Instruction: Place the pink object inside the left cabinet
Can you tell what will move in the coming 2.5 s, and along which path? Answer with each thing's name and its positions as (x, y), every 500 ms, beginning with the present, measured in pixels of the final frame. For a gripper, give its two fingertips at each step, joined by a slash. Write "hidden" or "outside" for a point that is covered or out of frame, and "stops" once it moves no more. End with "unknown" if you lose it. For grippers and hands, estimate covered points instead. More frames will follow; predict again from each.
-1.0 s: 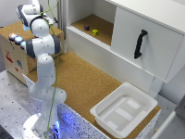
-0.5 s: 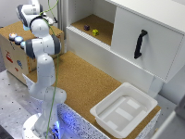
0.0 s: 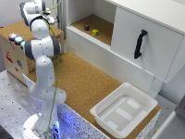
gripper: (44, 28)/(40, 29) (50, 29)/(46, 29) (61, 33)/(58, 32) (75, 35)/(72, 34) (88, 37)/(86, 35) (96, 37)/(94, 35)

